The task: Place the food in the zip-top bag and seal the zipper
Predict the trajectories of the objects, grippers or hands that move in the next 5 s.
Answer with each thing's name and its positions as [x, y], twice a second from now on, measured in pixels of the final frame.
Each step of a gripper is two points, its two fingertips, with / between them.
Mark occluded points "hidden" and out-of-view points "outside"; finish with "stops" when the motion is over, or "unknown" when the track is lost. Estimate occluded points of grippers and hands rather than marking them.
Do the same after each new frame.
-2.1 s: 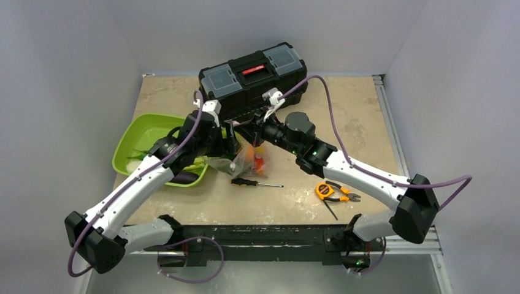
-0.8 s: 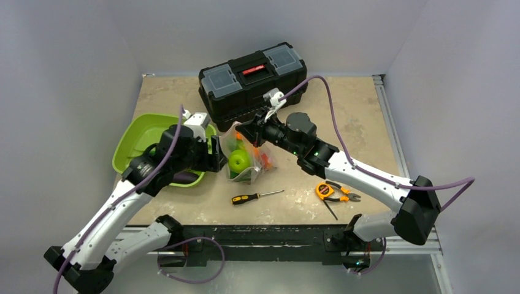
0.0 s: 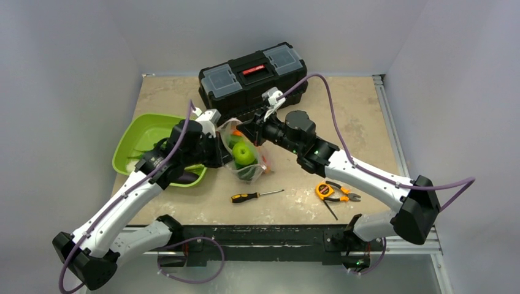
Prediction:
clear zip-top bag of food: [245, 152] [246, 149] [245, 146] [244, 142] [243, 138] [244, 135] [247, 138] [248, 140] [251, 145] [251, 148] [251, 150]
green apple: [244, 153] [248, 146] [249, 144] [250, 143] [253, 138] [253, 135] [251, 135] [250, 138] [253, 141] stops
robot's left gripper: [233, 157]/[234, 157] [238, 138]/[238, 138] [240, 136]/[241, 136] [237, 142]/[237, 142] [236, 137]/[237, 137] [237, 135]/[237, 135] [220, 124]/[230, 128] [251, 126]/[253, 151] [263, 128]/[259, 154] [255, 142]/[254, 149] [252, 141]/[252, 142]
robot's right gripper: [237, 126]/[237, 126] [235, 127]/[236, 127] [239, 115]/[240, 114] [230, 132]/[242, 122] [252, 153]/[269, 133] [261, 143]/[266, 138] [258, 140]/[259, 139] [256, 144]/[257, 143] [257, 146]/[258, 145] [259, 149]/[260, 147] [264, 150]/[275, 136]

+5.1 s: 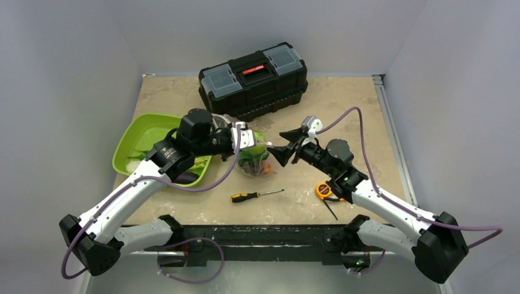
green apple: [254, 144] [253, 147] [252, 150] [251, 151] [250, 152] [251, 152] [251, 152] [250, 151] [248, 150] [240, 151] [237, 150]
robot's left gripper: [251, 143]/[251, 144] [252, 143]/[252, 144] [261, 120]/[266, 149] [265, 143]/[265, 148] [261, 141]/[262, 146] [265, 134]/[267, 150] [266, 132]/[269, 145] [268, 134]/[270, 140] [267, 133]/[267, 134] [262, 136]/[262, 138] [264, 138]/[264, 139]
robot's right gripper: [267, 146]/[278, 134] [263, 148]/[265, 142] [264, 144]/[264, 143] [265, 147]/[266, 146] [261, 146]/[261, 145] [261, 145]/[261, 144] [261, 144]/[261, 143] [261, 141]/[261, 141] [260, 138]/[261, 137] [261, 137]/[261, 137] [260, 143]/[260, 141]

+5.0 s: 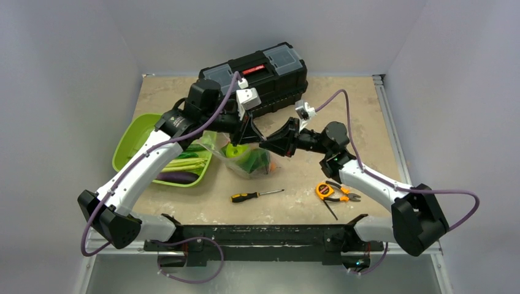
green apple: [237, 150] [237, 151] [238, 153] [238, 154] [237, 155] [236, 156] [235, 158] stops
robot's left gripper: [264, 138]/[264, 139] [252, 139]/[257, 151] [252, 145]/[253, 146] stops
robot's right gripper: [260, 143]/[260, 141] [259, 142]/[259, 142] [259, 143]/[259, 142] [257, 137]/[260, 127] [256, 142]/[257, 134] [257, 140]/[257, 136] [255, 139]/[255, 138] [246, 143]/[246, 142] [251, 147]/[251, 139] [255, 147]/[255, 142] [256, 144]/[257, 143]

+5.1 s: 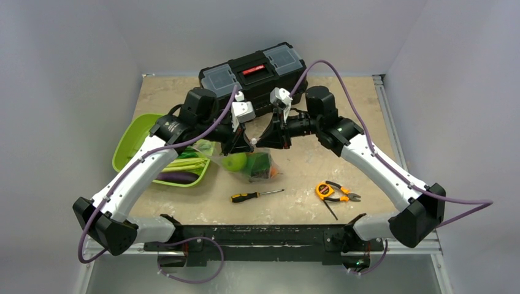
robot's left gripper: [254, 149]/[254, 149] [254, 144]/[256, 155] [255, 142]/[257, 148] [257, 137]/[259, 144] [258, 139]/[258, 140] [250, 137]/[250, 138] [243, 145]/[244, 146] [249, 140]/[249, 141] [249, 141]/[250, 142] [249, 140]/[250, 142] [248, 137]/[248, 138]
robot's right gripper: [256, 144]/[256, 142] [256, 146]/[256, 145] [256, 142]/[256, 141] [256, 142]/[256, 141] [259, 139]/[259, 139] [265, 132]/[266, 131] [262, 130]/[264, 126] [252, 143]/[255, 129] [254, 141]/[255, 138] [254, 142]/[254, 139] [252, 134]/[253, 134]

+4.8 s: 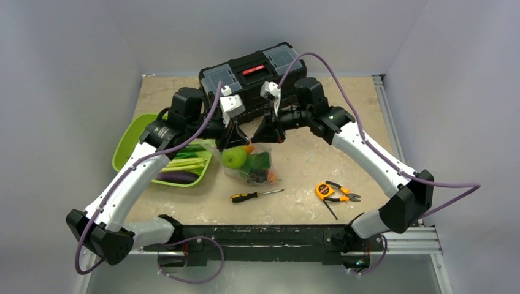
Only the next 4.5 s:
clear zip-top bag of food: [246, 162] [254, 152] [272, 141] [279, 133] [290, 123] [319, 120] [332, 120] stops
green apple: [234, 157] [245, 144] [270, 135] [279, 128] [292, 117] [337, 115] [355, 118] stops
robot's left gripper: [249, 140]/[249, 141] [249, 127]/[250, 128] [241, 131]/[242, 133] [227, 128]/[240, 144] [205, 120]/[227, 138] [205, 128]/[227, 145] [203, 134]/[224, 150] [185, 133]/[211, 147] [124, 138]/[157, 141] [110, 141]/[144, 142]
robot's right gripper: [251, 140]/[251, 139] [268, 113]/[268, 113] [300, 105]/[301, 105] [311, 105]/[312, 105] [327, 96]/[328, 96] [365, 124]/[366, 124] [371, 135]/[374, 138] [329, 104]/[347, 111] [367, 92]/[397, 99] [387, 95]/[418, 109]

